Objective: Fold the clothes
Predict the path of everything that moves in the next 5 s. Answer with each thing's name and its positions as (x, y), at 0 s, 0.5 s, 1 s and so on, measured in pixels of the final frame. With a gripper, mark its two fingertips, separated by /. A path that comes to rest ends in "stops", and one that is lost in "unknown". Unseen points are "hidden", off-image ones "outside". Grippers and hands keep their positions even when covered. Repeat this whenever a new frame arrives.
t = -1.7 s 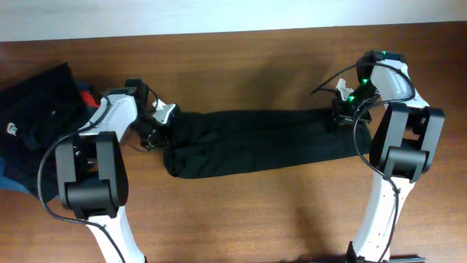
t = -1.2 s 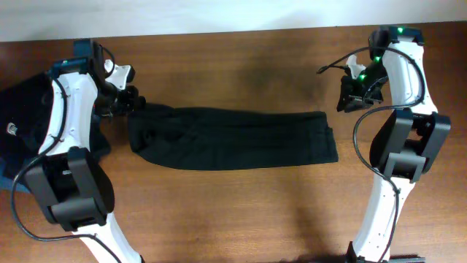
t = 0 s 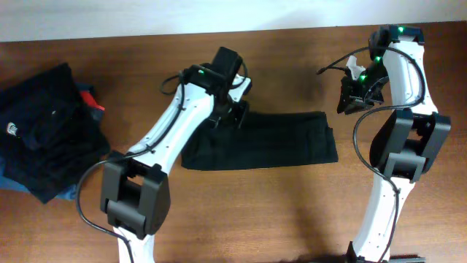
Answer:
black garment: (256, 140) (256, 140) (255, 140) (260, 140) (262, 140) (262, 140) (262, 140) (274, 136) (287, 131) (258, 130) (252, 129)
robot's left gripper: (237, 121)/(237, 121) (236, 122)/(247, 125) (204, 114)/(204, 114) (237, 138)/(237, 138) (247, 144)/(247, 144) (227, 106)/(227, 106) (223, 106)/(224, 107) (207, 111)/(208, 111) (200, 109)/(200, 109) stops
robot's right gripper: (339, 112)/(345, 113) (339, 112)/(345, 113) (339, 112)/(345, 113) (339, 112)/(345, 113) (339, 113)/(345, 114) (325, 125)/(341, 128) (321, 133)/(332, 136) (343, 124)/(344, 124) (327, 107)/(328, 107) (238, 108)/(240, 108) (244, 128)/(248, 126)

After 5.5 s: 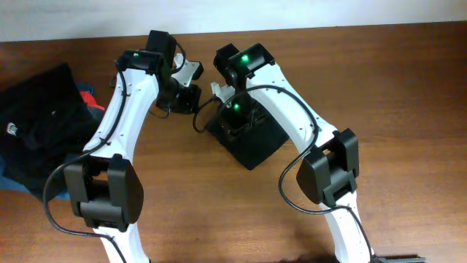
robot's left gripper: (197, 109)/(197, 109) (196, 109)/(197, 109) (196, 110)/(197, 110) (196, 109)/(197, 110) (196, 110)/(197, 110) (222, 106)/(226, 107) (227, 126)/(233, 128) (219, 125)/(223, 126) (215, 131)/(220, 133) (202, 137)/(206, 138) (201, 96)/(207, 98)
robot's right gripper: (230, 140)/(244, 131) (270, 116)/(291, 109) (269, 136)/(285, 132) (268, 141)/(286, 136) (252, 149)/(269, 142) (281, 115)/(299, 111) (299, 107)/(319, 106) (299, 107)/(320, 106) (298, 108)/(320, 105) (304, 122)/(307, 122) (287, 153)/(292, 153)

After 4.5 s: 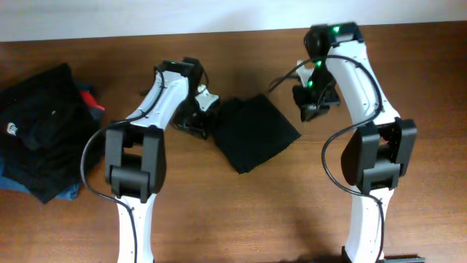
black garment: (254, 131) (251, 131) (250, 131) (248, 132) (245, 132) (251, 134) (246, 132) (197, 110) (149, 94) (103, 99) (56, 103)
robot's left gripper: (202, 137)/(206, 138) (201, 96)/(207, 98) (217, 111)/(224, 114) (213, 140)/(217, 141) (199, 120)/(214, 122) (206, 116)/(226, 120) (242, 143)/(247, 144) (216, 125)/(217, 125) (126, 82)/(129, 84) (31, 74)/(36, 74) (35, 90)/(39, 89)
robot's right gripper: (304, 122)/(307, 122) (287, 153)/(292, 153) (279, 149)/(287, 148) (271, 130)/(283, 128) (281, 111)/(298, 108) (301, 90)/(322, 87) (301, 90)/(322, 88) (310, 93)/(331, 89) (358, 72)/(386, 71) (357, 76)/(385, 76) (357, 77)/(385, 76)

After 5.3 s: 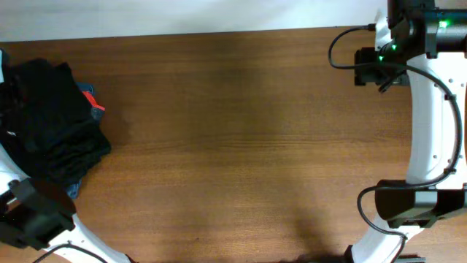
black garment: (38, 107) (39, 113) (40, 119) stops
robot's left gripper: (25, 102)/(29, 101) (21, 113)/(25, 112) outside/(6, 127) outside/(6, 108) outside (25, 94)/(25, 92) (43, 109)/(43, 108) (28, 66)/(28, 65) (61, 94)/(62, 93) (72, 109)/(72, 108) (90, 82)/(108, 79)
robot's right gripper: (357, 78)/(386, 77) (357, 79)/(386, 79) (354, 81)/(389, 80) (353, 81)/(390, 80) (353, 81)/(390, 80) (351, 82)/(389, 81) (351, 82)/(388, 81) (351, 82)/(388, 81) (351, 82)/(388, 81) (348, 83)/(391, 82) (343, 61)/(385, 61)

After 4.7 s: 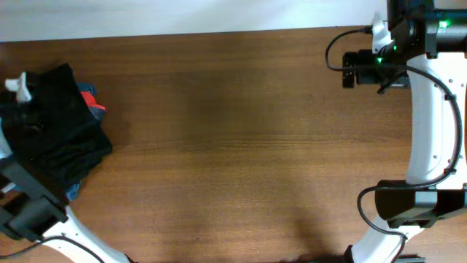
robot's left gripper: (75, 105)/(75, 104) (108, 72)/(144, 75) (109, 91)/(147, 95) (103, 132)/(147, 140) (119, 188)/(159, 194) (119, 188)/(159, 194) (119, 188)/(159, 194) (119, 189)/(159, 195) (119, 189)/(159, 195) (119, 189)/(159, 195) (120, 169)/(160, 176)
robot's right gripper: (344, 80)/(386, 80) (341, 60)/(382, 58) (355, 98)/(397, 101) (364, 137)/(411, 141) (350, 175)/(392, 179) (348, 179)/(391, 179) (337, 163)/(378, 160) (325, 159)/(363, 156) stops

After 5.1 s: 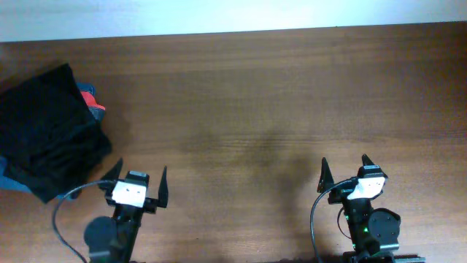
robot's left gripper: (122, 160)/(162, 167) (118, 166)/(159, 170) (103, 173)/(143, 167) stops

